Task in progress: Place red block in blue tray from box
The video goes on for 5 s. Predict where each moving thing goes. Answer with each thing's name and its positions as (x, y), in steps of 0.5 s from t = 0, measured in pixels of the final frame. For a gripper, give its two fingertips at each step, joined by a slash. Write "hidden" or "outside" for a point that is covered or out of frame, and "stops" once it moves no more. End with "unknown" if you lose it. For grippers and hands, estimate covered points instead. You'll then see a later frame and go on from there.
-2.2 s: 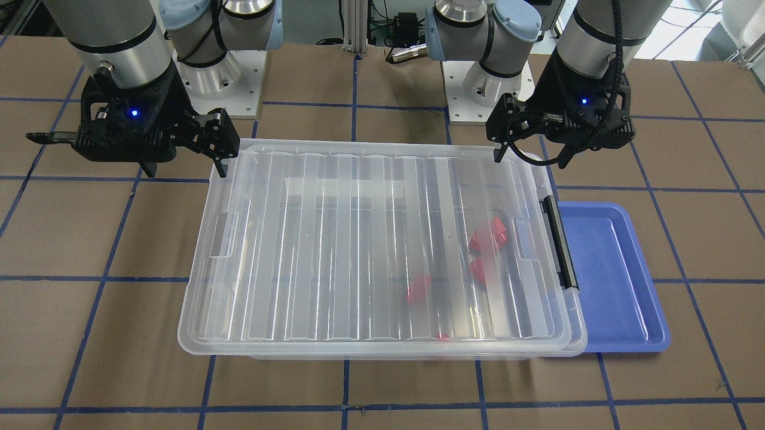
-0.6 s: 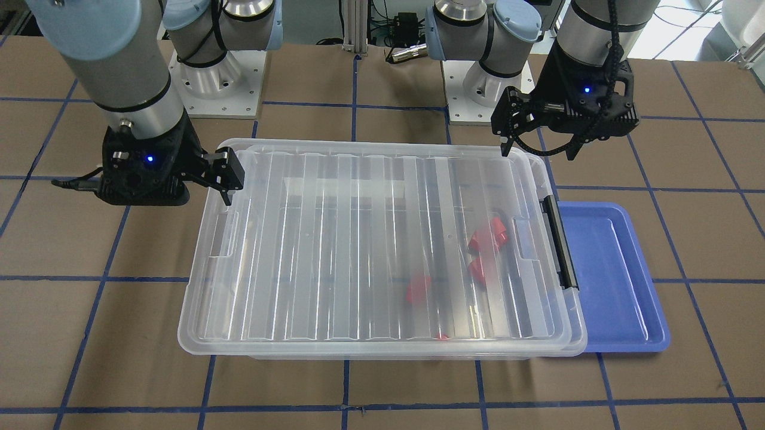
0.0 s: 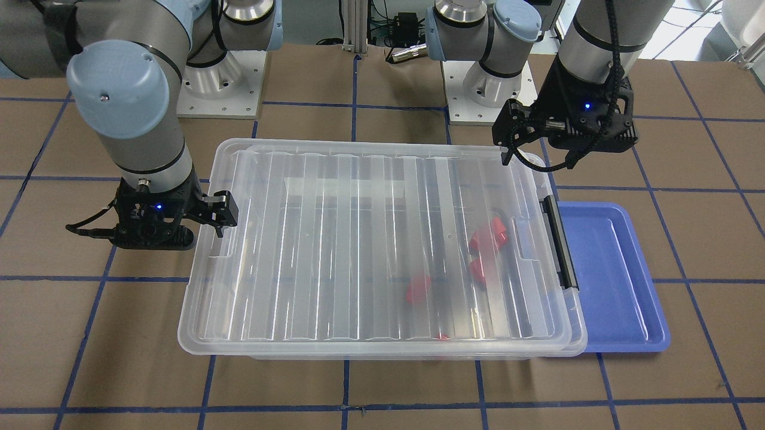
clear plastic lid: (378, 245) (376, 245) (363, 245) (350, 245) (325, 244) (296, 244) (275, 243) (261, 242) stops
robot's left gripper: (564, 165)/(506, 162) (559, 161)/(501, 157) (536, 154)/(478, 147) (529, 161)/(471, 153) (529, 161)/(472, 154) (519, 184)/(464, 184) (515, 203)/(462, 204) (515, 216)/(464, 219) (519, 234)/(470, 238) (515, 245)/(469, 253) (510, 252)/(467, 261)
robot's right gripper: (218, 230)/(160, 229) (217, 231)/(160, 230) (210, 230)/(153, 229) (187, 233)/(128, 230) (157, 235)/(97, 229) (129, 235)/(69, 228) (107, 234)/(46, 225) (94, 233)/(33, 222) (92, 230)/(30, 220) (158, 204)/(93, 204) (177, 180)/(114, 179)

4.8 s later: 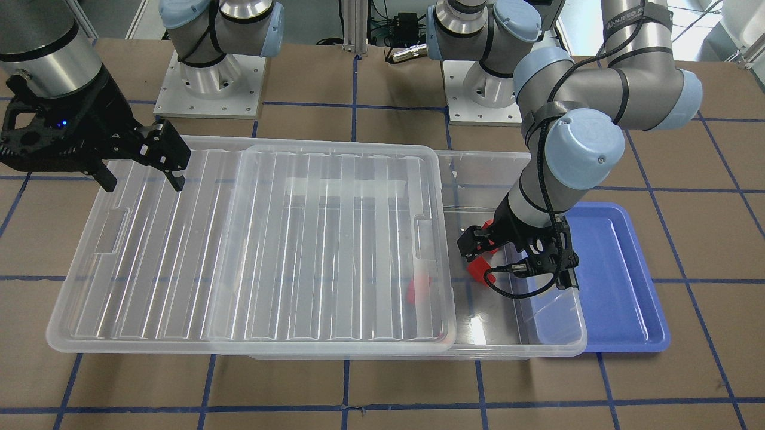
red block: (482, 271) (482, 271) (482, 271) (482, 272) (483, 273) (486, 273) (502, 255) (536, 243) (600, 242) (628, 254) (604, 261)
robot's left gripper: (514, 248)/(469, 257) (506, 251)/(465, 263) (497, 258)/(459, 270) (498, 258)/(460, 271) (493, 259)/(462, 270) (486, 267)/(472, 271) (499, 258)/(484, 263) (526, 226)/(508, 229) (604, 227)/(583, 225) (631, 246)/(614, 244) (602, 260)/(587, 259)
robot's right gripper: (178, 186)/(115, 187) (176, 179)/(113, 177) (175, 176)/(112, 175) (175, 175)/(113, 173) (175, 175)/(112, 174) (174, 176)/(112, 174) (174, 176)/(111, 174) (157, 176)/(94, 173) (85, 176)/(20, 175) (56, 185)/outside (75, 212)/(18, 214)

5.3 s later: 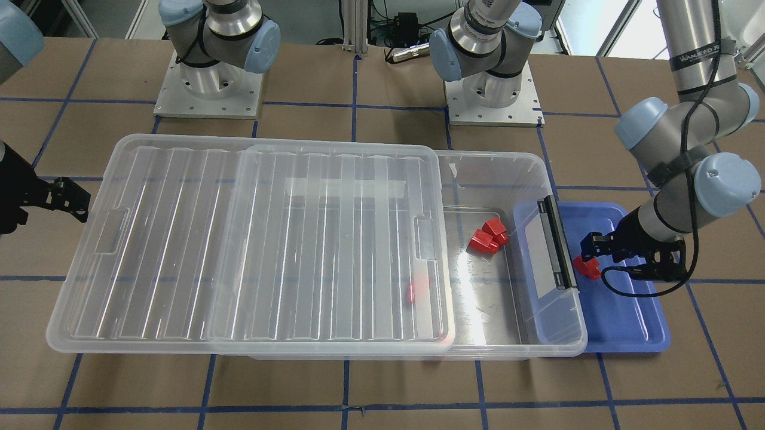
clear plastic lid: (258, 242) (286, 243) (316, 244) (352, 244) (379, 245) stops
robot's left gripper: (606, 259)/(585, 258) (625, 237)/(581, 240) (583, 201)/(530, 203) (530, 165)/(474, 164) (549, 149)/(492, 149) (559, 144)/(502, 144) (561, 147)/(503, 147) (559, 150)/(500, 149) (561, 146)/(502, 145) stops
robot's right gripper: (83, 217)/(26, 218) (96, 218)/(40, 220) (151, 223)/(95, 227) (194, 221)/(139, 227) (186, 216)/(126, 222) (189, 175)/(121, 178) (195, 173)/(128, 176) stops

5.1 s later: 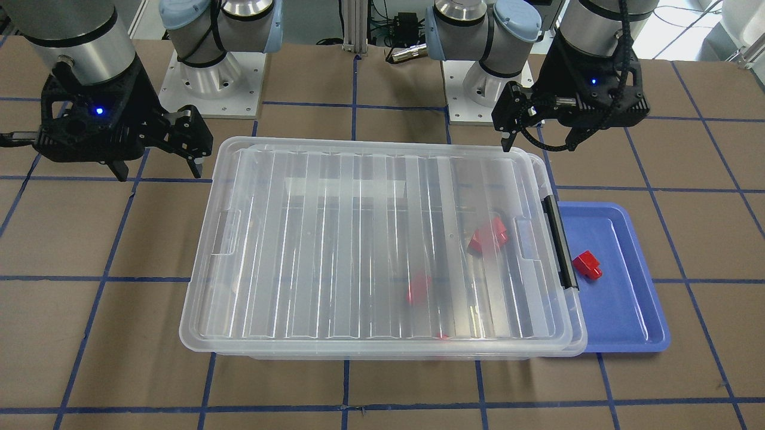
robot's left gripper: (565, 148)/(506, 149) (562, 149)/(504, 150) (561, 151)/(504, 153) (561, 151)/(504, 152) (554, 151)/(497, 151) (543, 156)/(486, 155) (536, 161)/(479, 157) (536, 156)/(477, 152) (552, 158)/(494, 156) (550, 161)/(492, 158) (543, 168)/(485, 164)

